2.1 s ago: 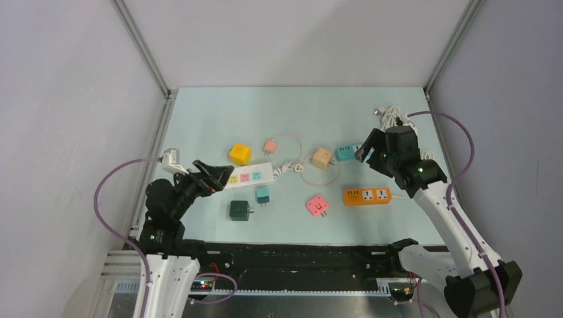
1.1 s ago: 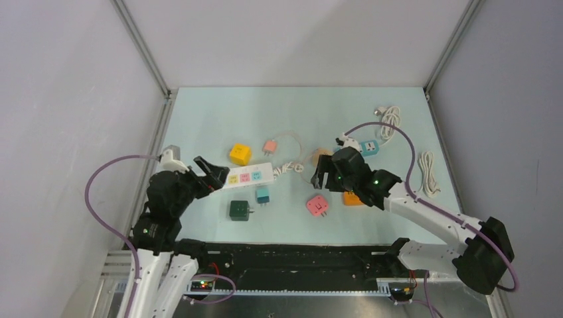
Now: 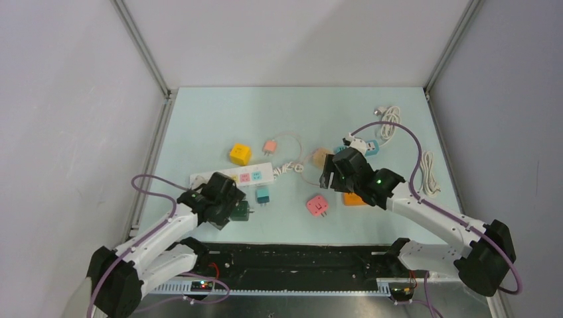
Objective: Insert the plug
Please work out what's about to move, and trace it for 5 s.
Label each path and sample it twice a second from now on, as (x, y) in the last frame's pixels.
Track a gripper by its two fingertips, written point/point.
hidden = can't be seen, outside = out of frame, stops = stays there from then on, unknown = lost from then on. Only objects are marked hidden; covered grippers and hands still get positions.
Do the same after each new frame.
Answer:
dark green cube adapter: (239, 210) (241, 209) (242, 209) (242, 198) (253, 173) (277, 163) (277, 168) (276, 174) (283, 163) (294, 179) (292, 184)
robot's left gripper: (228, 219)/(243, 198) (236, 219)/(249, 197) (236, 221)/(246, 197) (237, 212)/(243, 196) (244, 170)/(261, 165) (279, 161)/(293, 168) (276, 159)/(286, 174) (279, 167)/(285, 187) (281, 152)/(297, 163) (288, 173)/(304, 178) (287, 184)/(302, 190)
robot's right gripper: (321, 179)/(341, 182) (326, 182)/(345, 185) (328, 182)/(348, 186) (330, 183)/(349, 187) (307, 190)/(324, 187) (286, 195)/(301, 182) (290, 197)/(301, 182) (294, 189)/(300, 170) (303, 159)/(323, 163) (337, 170)/(356, 181) (336, 180)/(354, 191)

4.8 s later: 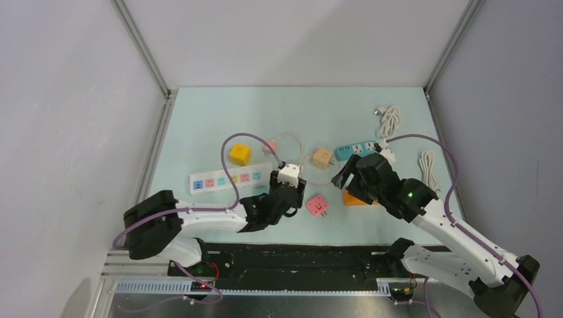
dark green cube adapter: (293, 184) (291, 184) (291, 184) (291, 184) (291, 184) (291, 184) (291, 183) (293, 169) (292, 156) (294, 148) (288, 152)
robot's left gripper: (286, 183)/(302, 188) (286, 186)/(302, 195) (287, 188)/(307, 201) (262, 168)/(289, 173) (222, 161)/(248, 160) (223, 166)/(248, 164) (226, 169)/(251, 167) (234, 173)/(257, 170) (272, 159)/(282, 162) (283, 157)/(287, 162) (286, 155)/(286, 161)
robot's right gripper: (334, 179)/(352, 189) (344, 176)/(360, 188) (343, 179)/(359, 191) (324, 186)/(344, 195) (281, 174)/(304, 172) (280, 178)/(302, 172) (283, 183)/(299, 178) (281, 172)/(297, 171) (286, 151)/(294, 154) (292, 142)/(294, 142) (284, 147)/(286, 147)

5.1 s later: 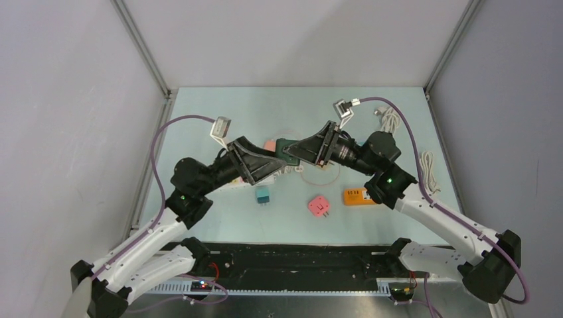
dark green cube adapter: (288, 152) (288, 154) (294, 175) (293, 185) (293, 186) (302, 173) (341, 140) (352, 138) (360, 139) (361, 141) (359, 146)
robot's left gripper: (286, 155)/(286, 160) (285, 157)/(286, 160) (290, 175)/(292, 183) (288, 183)/(287, 194) (288, 185)/(287, 197) (279, 163)/(288, 178) (244, 159)/(265, 163) (244, 165)/(266, 168) stops
robot's right gripper: (283, 147)/(286, 147) (283, 149)/(285, 149) (290, 164)/(297, 155) (290, 189)/(298, 174) (290, 191)/(293, 181) (298, 175)/(306, 167) (339, 138)/(356, 137) (352, 131)/(367, 129) (356, 139)/(371, 138) (356, 141)/(370, 140) (355, 146)/(369, 145)

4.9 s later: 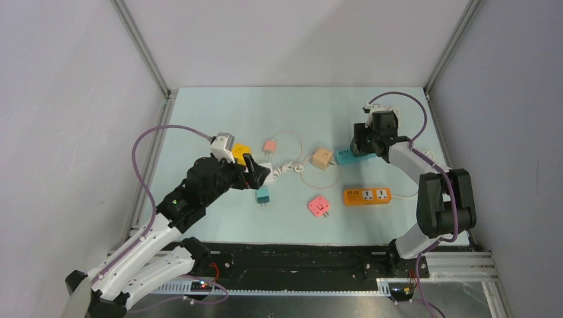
dark green cube adapter: (359, 146) (356, 147) (349, 143) (336, 141) (333, 139) stops
teal power strip: (355, 154) (355, 154) (348, 151) (335, 148) (332, 146) stops
robot's right gripper: (355, 146)/(369, 145) (351, 147)/(366, 145) (342, 144)/(356, 142) (329, 141)/(344, 141) (327, 139)/(342, 139) (327, 138)/(341, 139) (324, 140)/(343, 142) (323, 144)/(344, 145) (326, 134)/(345, 135) stops

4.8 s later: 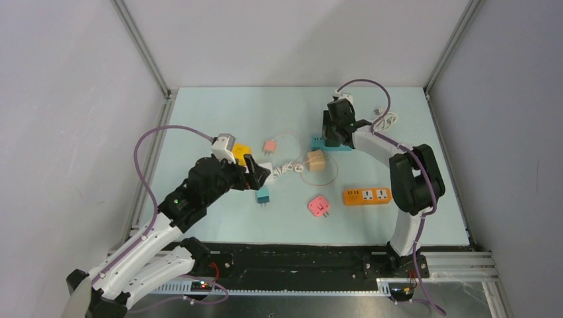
robot's left gripper: (246, 168)/(268, 170) (246, 167)/(268, 170) (246, 168)/(268, 170) (245, 169)/(267, 172) (245, 170)/(267, 172) (245, 170)/(267, 172) (245, 169)/(267, 172) (242, 183)/(264, 181) (239, 186)/(262, 183) stops
robot's right gripper: (326, 135)/(341, 135) (326, 136)/(340, 137) (324, 135)/(338, 136) (320, 136)/(334, 137) (321, 135)/(335, 137) (312, 146)/(335, 148) (323, 132)/(348, 135) (316, 167)/(336, 167) (298, 205)/(319, 200) (303, 212)/(322, 202) (306, 206)/(325, 195)

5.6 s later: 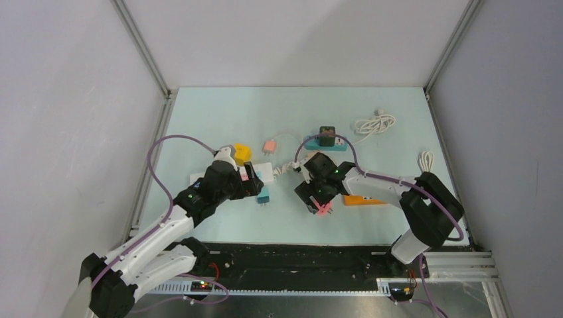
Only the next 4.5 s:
pink flat plug adapter: (321, 206) (321, 206) (312, 192) (299, 193) (293, 194) (293, 193) (294, 190) (293, 182) (291, 177) (290, 177)
robot's left gripper: (239, 187)/(261, 183) (239, 187)/(262, 183) (250, 182)/(270, 183) (268, 180)/(281, 182) (283, 182)/(292, 184) (291, 191)/(296, 192) (295, 190)/(295, 191) (291, 178)/(291, 178) (288, 174)/(288, 175) (288, 175)/(288, 175)
robot's right gripper: (310, 209)/(326, 196) (313, 208)/(325, 197) (303, 193)/(317, 183) (290, 196)/(303, 183) (286, 199)/(298, 184) (287, 198)/(299, 183) (288, 198)/(302, 183) (304, 185)/(327, 172) (366, 173)/(385, 190) (376, 184)/(389, 204)

